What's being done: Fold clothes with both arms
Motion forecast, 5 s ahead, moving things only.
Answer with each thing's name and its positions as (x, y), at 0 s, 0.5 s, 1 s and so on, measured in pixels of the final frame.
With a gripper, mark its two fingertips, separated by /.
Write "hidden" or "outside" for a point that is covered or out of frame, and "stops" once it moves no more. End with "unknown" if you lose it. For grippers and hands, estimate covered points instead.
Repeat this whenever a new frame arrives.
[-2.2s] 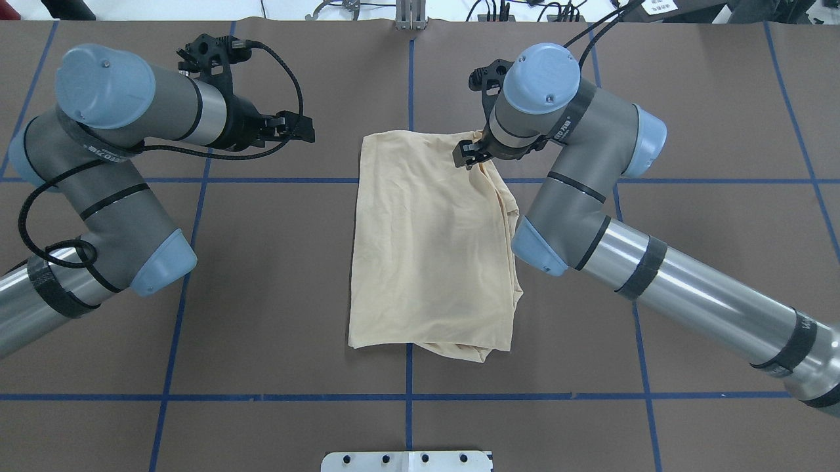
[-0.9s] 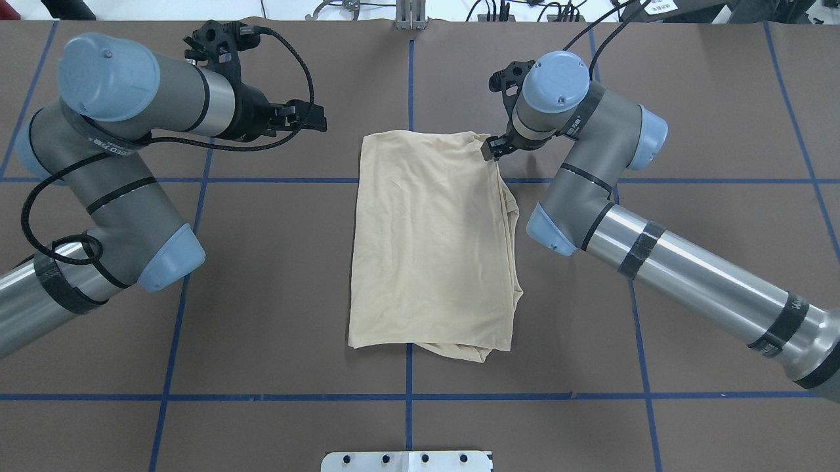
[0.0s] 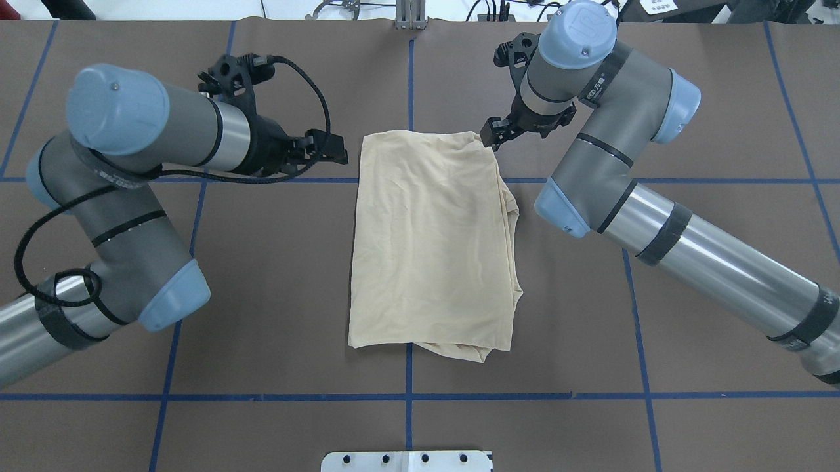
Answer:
robot's left gripper: (297, 164)/(344, 156) (339, 245)/(383, 228) (342, 301)/(381, 281) (346, 333)/(385, 316) (348, 343)/(386, 328) (348, 346)/(385, 332) (352, 345)/(383, 333) (370, 340)/(378, 337) stops
robot's right gripper: (495, 148)/(539, 135) (496, 165)/(546, 163) (495, 197)/(546, 202) (491, 206)/(543, 212) (491, 206)/(542, 212) (490, 206)/(542, 212) (490, 207)/(542, 212) (491, 207)/(542, 213) (493, 213)/(545, 221) (471, 246)/(521, 266) (456, 307)/(504, 330)

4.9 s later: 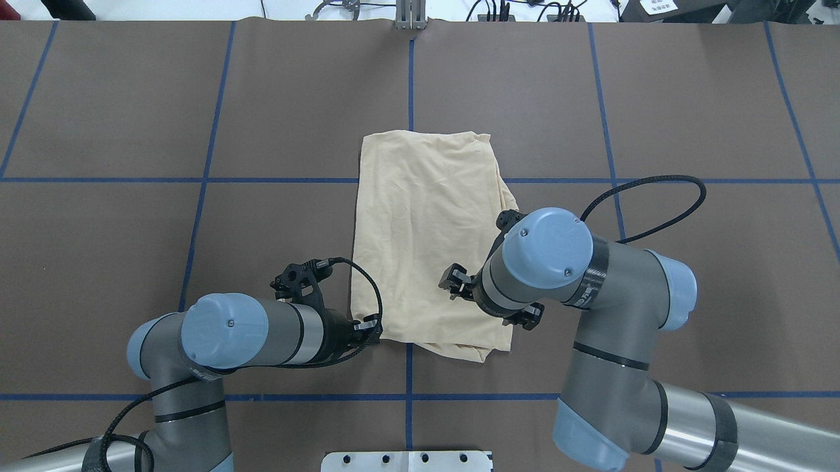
robot's left gripper: (375, 337)/(376, 337) (374, 337)/(375, 337) (374, 337)/(375, 336) (374, 337)/(375, 336) (374, 337)/(375, 336) (374, 336)/(375, 336) (373, 335)/(374, 334) (376, 334)/(377, 334) (385, 358)/(386, 357) (387, 371)/(388, 371) (372, 316)/(373, 315)
robot's right gripper: (456, 295)/(504, 318) (462, 330)/(510, 351) (467, 332)/(515, 350) (468, 331)/(516, 348) (468, 332)/(512, 348) (478, 337)/(499, 344) (483, 334)/(485, 335) (473, 317)/(475, 318) (469, 330)/(471, 331) (482, 343)/(484, 343) (499, 274)/(501, 275)

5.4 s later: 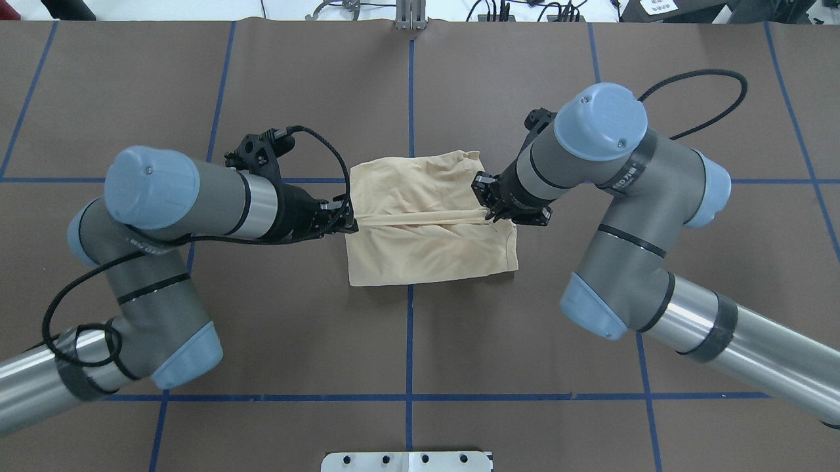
robot's left gripper: (355, 227)/(356, 226) (353, 176)/(354, 175) (349, 170)/(350, 169) (356, 166)/(357, 166) (339, 160)/(359, 150) (278, 148)/(315, 128) (227, 136)/(267, 121) (213, 134)/(254, 121) stops
robot's right gripper: (490, 218)/(492, 219) (478, 174)/(480, 175) (473, 168)/(474, 169) (459, 162)/(461, 163) (453, 147)/(466, 154) (444, 123)/(486, 140) (416, 167)/(462, 177) (414, 197)/(460, 192) (413, 167)/(455, 161) (426, 147)/(467, 142) (405, 124)/(450, 120)

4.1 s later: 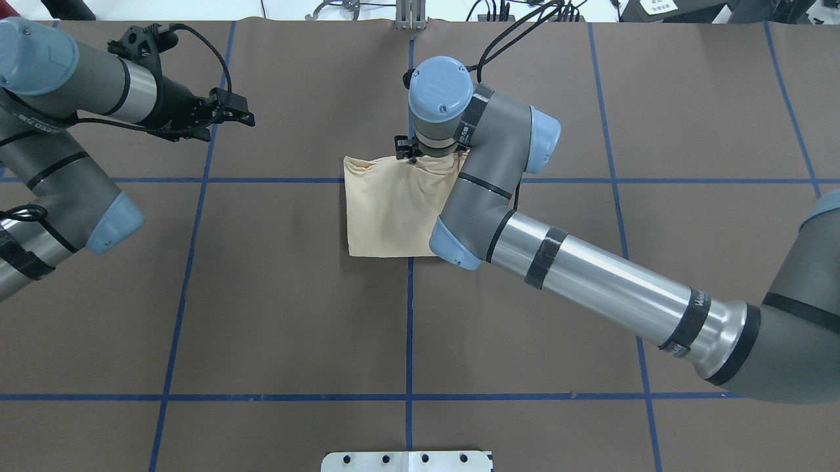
robot's left gripper: (211, 135)/(252, 122) (211, 135)/(252, 121) (211, 134)/(252, 120) (211, 134)/(251, 120) (211, 134)/(252, 120) (210, 135)/(251, 122) (209, 136)/(250, 123) (189, 120)/(230, 110) (122, 98)/(166, 93) (55, 95)/(104, 98) (13, 98)/(64, 99)
robot's right gripper: (415, 161)/(457, 156) (426, 146)/(467, 141) (400, 124)/(446, 121) (399, 156)/(446, 152) (401, 171)/(446, 165) (391, 164)/(434, 158) (387, 155)/(430, 148) (395, 132)/(441, 127) (459, 99)/(510, 98) (587, 65)/(640, 66) (718, 78)/(776, 75)

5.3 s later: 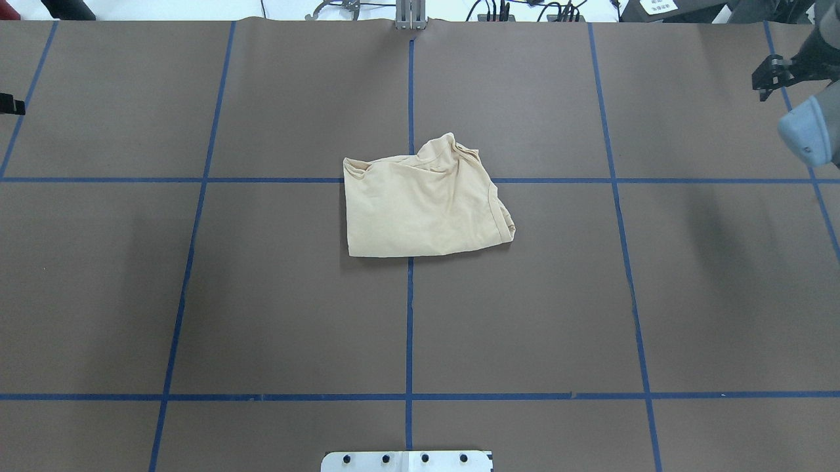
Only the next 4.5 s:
robot's left gripper: outside/(18, 108) outside outside outside outside outside outside outside stops
robot's right gripper: (764, 97)/(824, 95) (820, 104)/outside outside outside outside outside outside outside outside outside

